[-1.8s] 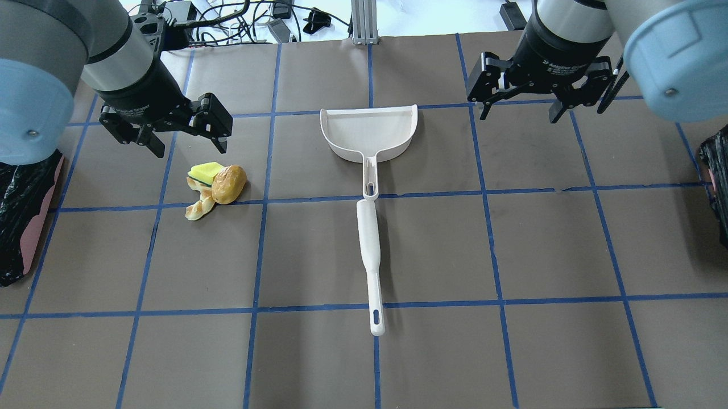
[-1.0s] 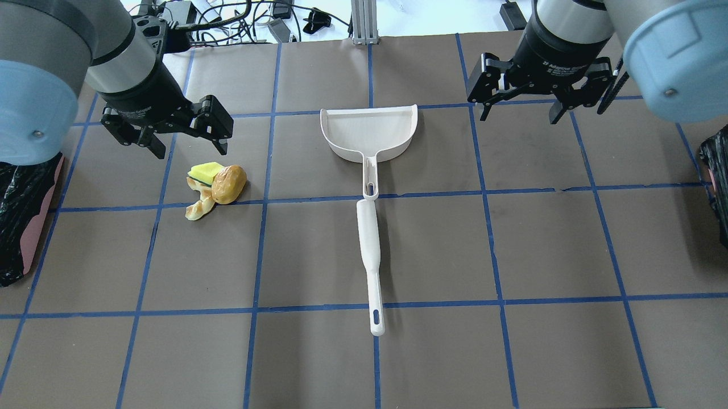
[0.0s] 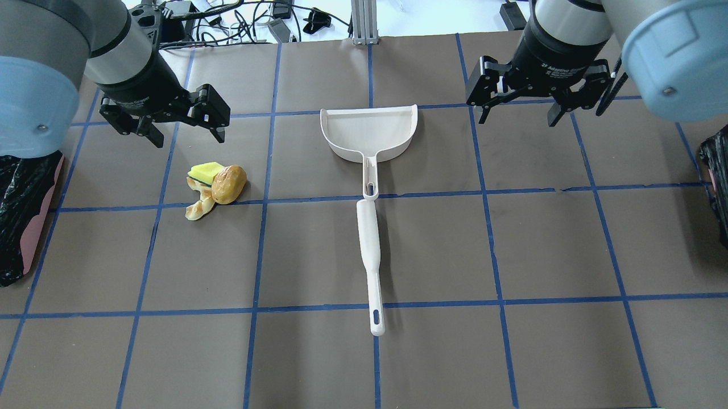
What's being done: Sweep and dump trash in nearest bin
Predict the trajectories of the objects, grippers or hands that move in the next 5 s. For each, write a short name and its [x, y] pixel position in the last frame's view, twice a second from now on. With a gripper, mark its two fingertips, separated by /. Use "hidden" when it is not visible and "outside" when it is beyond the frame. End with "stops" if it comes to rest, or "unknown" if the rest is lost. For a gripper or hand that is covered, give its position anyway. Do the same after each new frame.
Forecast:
robot's left gripper: [167, 144]/[222, 139] [167, 142]/[222, 138] [164, 139]/[220, 135] [166, 140]/[221, 135] [174, 139]/[227, 133] [206, 130]/[256, 125] [264, 128]/[312, 126] [321, 143]/[366, 144] [352, 170]/[395, 170] [361, 183]/[396, 185] [371, 188]/[386, 188]
robot's right gripper: [483, 118]/[548, 121] [459, 127]/[521, 129] [393, 177]/[452, 176] [372, 219]/[426, 216] [369, 255]/[419, 251] [362, 278]/[407, 273] [359, 298]/[400, 292] [362, 302]/[394, 296] [367, 303]/[389, 299] [370, 303]/[385, 301] [370, 302]/[383, 300]

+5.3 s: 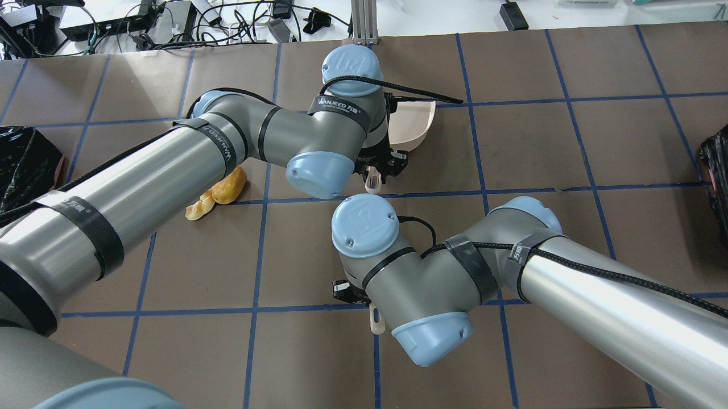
white dustpan: [384, 131] [349, 84] [271, 94] [187, 111] [135, 130] [137, 151] [138, 173] [143, 177] [144, 177] [142, 177] [137, 178]
white hand brush: [372, 260] [376, 258] [367, 256] [355, 254] [332, 250] [289, 245] [245, 239] [229, 234] [219, 230] [209, 227] [196, 220]
yellow sponge piece: hidden [206, 174] [206, 174] [206, 174] [206, 174] [206, 174] [206, 174] [206, 174] [205, 173] [198, 170] [184, 164]
golden brown bread roll: [229, 184] [229, 184] [229, 184] [229, 184] [229, 184] hidden hidden hidden hidden hidden [198, 168]
robot's left gripper: [370, 180]/[385, 181] [321, 132]/[336, 135] [211, 109]/[225, 114] [97, 118]/[107, 127] [33, 149]/[35, 162] [44, 155]/[40, 169] [59, 162]/[55, 175] [71, 170]/[67, 182] [74, 171]/[71, 184] [70, 170]/[66, 182] [63, 168]/[59, 181]
robot's right gripper: [369, 301]/[382, 300] [367, 299]/[380, 300] [349, 289]/[361, 295] [332, 289]/[343, 297] [300, 280]/[309, 288] [241, 267]/[249, 277] [204, 259]/[210, 268] [191, 255]/[198, 264] [181, 255]/[189, 263] [176, 259]/[187, 265] [180, 260]/[193, 261]

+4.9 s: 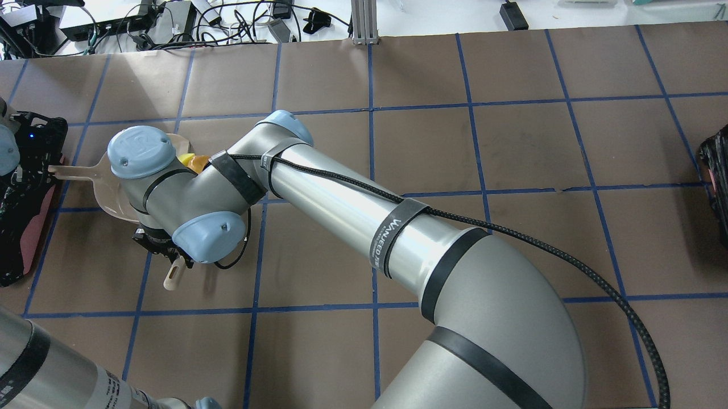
white hand brush: [200, 224] [185, 206] [184, 186] [206, 179] [223, 165] [231, 142] [239, 119] [230, 123] [198, 145] [166, 166] [169, 162]
yellow sponge piece: [184, 164] hidden [152, 156] [150, 156] [146, 155] [142, 153] [137, 150] [135, 147] [133, 147] [123, 156] [125, 157]
golden brown bread roll: [202, 173] [187, 152] [203, 127] [207, 123] [209, 121] [207, 122] [204, 123] [204, 123] [172, 131] [144, 143] [148, 145]
robot's left gripper: [63, 168]/[59, 181] [65, 169]/[61, 182] [66, 170]/[62, 182] [65, 170]/[61, 183] [57, 173]/[53, 185] [53, 175]/[50, 187] stops
robot's right gripper: [178, 260]/[191, 263] [180, 250]/[193, 249] [181, 234]/[194, 232] [174, 236]/[188, 238] [207, 191]/[220, 195] [223, 140]/[234, 146] [219, 154]/[231, 158] [224, 169]/[236, 170] [217, 183]/[228, 180] [170, 216]/[182, 211] [169, 214]/[182, 209]

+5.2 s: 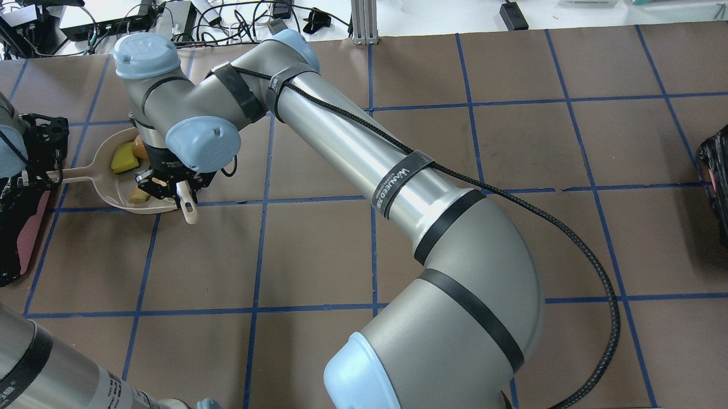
white dustpan: [134, 168] [144, 161] [129, 152] hidden hidden hidden hidden hidden hidden hidden hidden
white hand brush: [171, 161] [239, 159] [308, 194] [329, 217] [351, 239] [362, 252] [365, 259] [367, 264] [368, 266] stops
golden brown bread roll: [149, 145] [162, 135] [141, 124] hidden hidden hidden hidden hidden hidden hidden [1, 174]
pale curved croissant: [150, 192] [162, 181] [147, 172] hidden hidden hidden hidden hidden hidden hidden hidden
robot's left gripper: [57, 175]/[56, 187] [76, 169]/[75, 181] [53, 173]/[53, 186] outside outside outside outside outside outside outside outside
robot's right gripper: [181, 203]/[194, 200] [228, 200]/[242, 200] [299, 234]/[312, 234] [343, 277]/[357, 277] [352, 288]/[365, 288] [353, 290]/[367, 290] [358, 300]/[372, 299] [360, 303]/[373, 302] stops

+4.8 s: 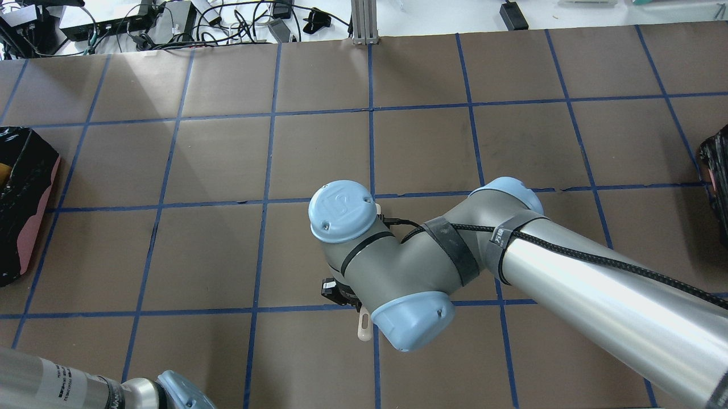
white dustpan: hidden hidden hidden hidden hidden hidden hidden hidden [107, 49] [201, 61] [291, 98]
white hand brush: [369, 268] [368, 273] [368, 278] stops
robot's left gripper: outside outside outside outside outside outside outside outside [42, 103]/[56, 111] [164, 119]/[181, 121] [271, 152]/[288, 152]
robot's right gripper: [362, 307]/[375, 307] [362, 306]/[376, 306] [357, 304]/[379, 305] [351, 295]/[377, 295] [341, 228]/[376, 226] [333, 159]/[393, 157] [351, 148]/[414, 148] [447, 124]/[512, 125] [486, 146]/[552, 149] [496, 123]/[563, 122] [494, 121]/[561, 119]

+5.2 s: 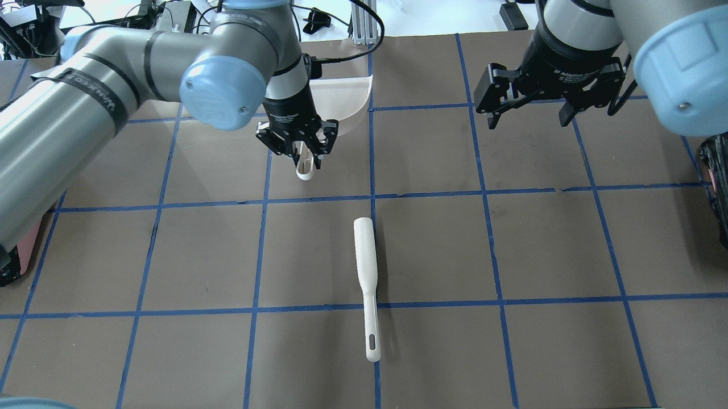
white dustpan: [321, 112] [366, 141] [383, 144] [383, 146] [379, 149] stops
robot's left gripper: [299, 165]/[315, 165] [353, 195]/[369, 196] [369, 197]/[385, 197] [363, 197]/[378, 199] [361, 199]/[376, 201] [362, 199]/[377, 201] [364, 201]/[379, 202] [355, 201]/[390, 202] [333, 169]/[378, 167] [254, 116]/[302, 108] [126, 92]/[184, 88]

